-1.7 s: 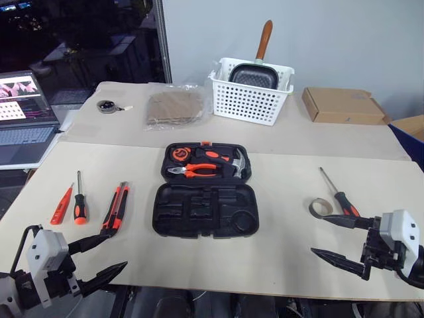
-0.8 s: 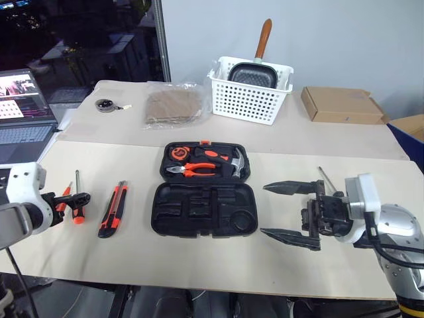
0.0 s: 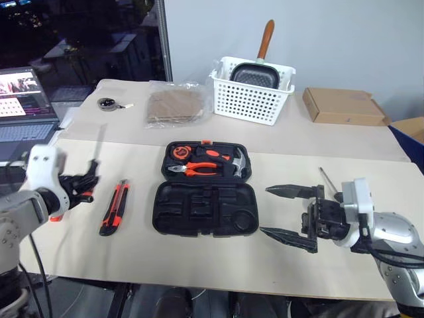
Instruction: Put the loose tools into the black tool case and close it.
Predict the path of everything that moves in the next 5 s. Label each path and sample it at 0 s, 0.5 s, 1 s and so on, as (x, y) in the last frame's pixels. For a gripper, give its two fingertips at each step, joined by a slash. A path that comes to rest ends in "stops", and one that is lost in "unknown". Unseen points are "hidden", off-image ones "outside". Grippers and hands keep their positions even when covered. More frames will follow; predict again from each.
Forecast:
black and orange screwdriver: (93, 166) (142, 177) (190, 189) (199, 192) (194, 188) (190, 183) stops
left gripper: (97, 176)/(97, 182) (135, 182)/(135, 188) (174, 187)/(173, 194) (182, 189)/(180, 196) (178, 184)/(176, 193) (168, 175)/(164, 185) (184, 171)/(185, 175) (188, 177)/(190, 180) (192, 176)/(197, 187) (207, 173)/(215, 196) (223, 166)/(236, 197)
right gripper: (265, 189)/(260, 228) (275, 193)/(265, 229) (284, 196)/(270, 230) (291, 200)/(276, 233) (295, 200)/(281, 234) (295, 201)/(280, 234) (294, 198)/(278, 230) (296, 197)/(280, 228) (325, 188)/(303, 212) (351, 181)/(332, 201) (356, 187)/(347, 206)

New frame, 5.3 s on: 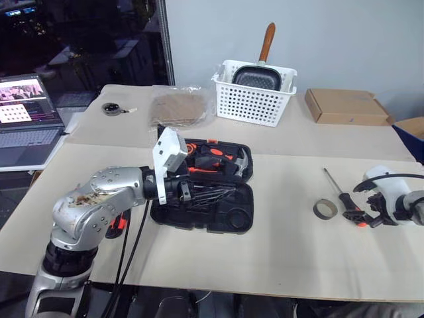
black and orange screwdriver: (342, 197) (315, 192) (250, 184) (215, 188) (211, 195) stops
left gripper: (222, 160)/(236, 189) (206, 164)/(220, 194) (166, 181)/(181, 211) (137, 193)/(151, 225) (136, 193)/(151, 226) (139, 194)/(154, 225) (140, 195)/(156, 224) (129, 198)/(135, 217) (117, 201)/(114, 210) (63, 206)/(60, 212) (66, 211)/(64, 214)
right gripper: (353, 197)/(343, 214) (324, 200)/(317, 206) (266, 188)/(265, 197) (234, 189)/(234, 197) (230, 193)/(230, 200) (228, 194)/(227, 200) (226, 195)/(225, 199) (226, 185)/(225, 204) (226, 176)/(225, 209) (225, 174)/(224, 211) (223, 174)/(223, 213)

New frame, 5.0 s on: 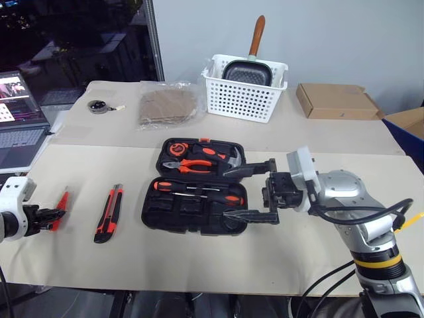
orange voltage tester pen: (60, 209) (60, 198) (155, 180) (185, 196) (182, 197) stops
left gripper: (66, 211)/(64, 214) (65, 201)/(63, 205) (148, 178)/(152, 187) (179, 195)/(179, 201) (176, 196)/(176, 201) (171, 191)/(167, 202) (176, 190)/(174, 195) (176, 192)/(175, 195) (138, 168)/(148, 172) (127, 212)/(123, 220) (124, 210)/(123, 215)
right gripper: (223, 174)/(223, 213) (223, 173)/(221, 211) (255, 186)/(251, 222) (295, 195)/(287, 228) (301, 197)/(293, 231) (297, 195)/(291, 231) (294, 193)/(286, 227) (293, 192)/(284, 226) (286, 189)/(279, 223) (275, 186)/(271, 223) (276, 188)/(271, 224)

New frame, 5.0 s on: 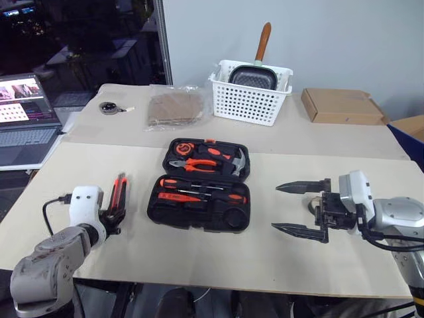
orange and black utility knife: (116, 202) (171, 209) (185, 214) (185, 215) (185, 215) (183, 217) stops
roll of tape: (321, 207) (321, 207) (321, 207) (321, 207) (321, 207) (317, 206) (315, 206) (310, 208) (282, 208) (254, 209) (237, 218)
left gripper: (124, 210)/(123, 215) (160, 211)/(159, 220) (170, 213)/(169, 221) (178, 211)/(177, 217) (190, 207)/(189, 210) (178, 211)/(177, 214) (180, 202)/(181, 213) (187, 191)/(192, 212) (178, 196)/(185, 225) (169, 202)/(179, 237) (155, 204)/(168, 239)
right gripper: (276, 188)/(271, 224) (283, 194)/(276, 230) (285, 197)/(277, 233) (285, 195)/(276, 232) (284, 192)/(276, 229) (283, 193)/(275, 229) (302, 190)/(289, 221) (317, 188)/(299, 209) (283, 200)/(272, 214) (249, 211)/(245, 220) (233, 214)/(230, 225)

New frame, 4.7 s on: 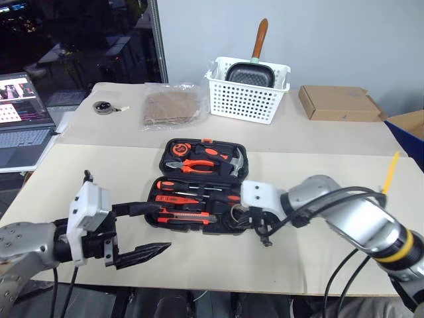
black tool case: (199, 187) (197, 188) (196, 188) (195, 188) (194, 186) (195, 183) (197, 199) (197, 217) (192, 212) (182, 190) (177, 176)
roll of tape: (241, 213) (234, 220) (230, 223) (229, 223) (228, 222) (229, 220) (233, 220) hidden hidden hidden hidden
left gripper: (162, 207)/(172, 244) (151, 203)/(165, 235) (151, 178)/(158, 196) (160, 155)/(158, 159) (164, 153)/(162, 158) (156, 153)/(155, 158) (139, 173)/(143, 183) (132, 205)/(137, 234) (138, 217)/(141, 257) (139, 206)/(146, 243) (144, 193)/(155, 222)
right gripper: (237, 219)/(235, 225) (230, 212)/(227, 224) (231, 185)/(228, 195) (238, 160)/(236, 165) (243, 159)/(241, 164) (248, 162)/(247, 167) (260, 196)/(258, 205) (261, 246)/(259, 254) (238, 251)/(238, 255) (221, 206)/(221, 210) (216, 186)/(209, 197)

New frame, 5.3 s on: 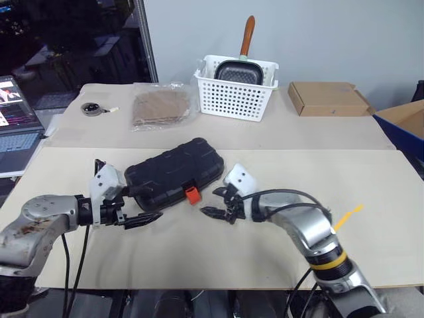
black tool case: (176, 174) (176, 174) (176, 174) (174, 173) (170, 172) (170, 172) (170, 172) (166, 172) stops
right gripper: (212, 192)/(199, 209) (203, 190)/(191, 207) (197, 187)/(186, 204) (197, 186)/(187, 200) (195, 185)/(187, 196) (194, 182)/(186, 194) (205, 181)/(193, 193) (187, 184)/(184, 189) (189, 178)/(188, 181) (184, 172)/(182, 175) (184, 174)/(182, 176)

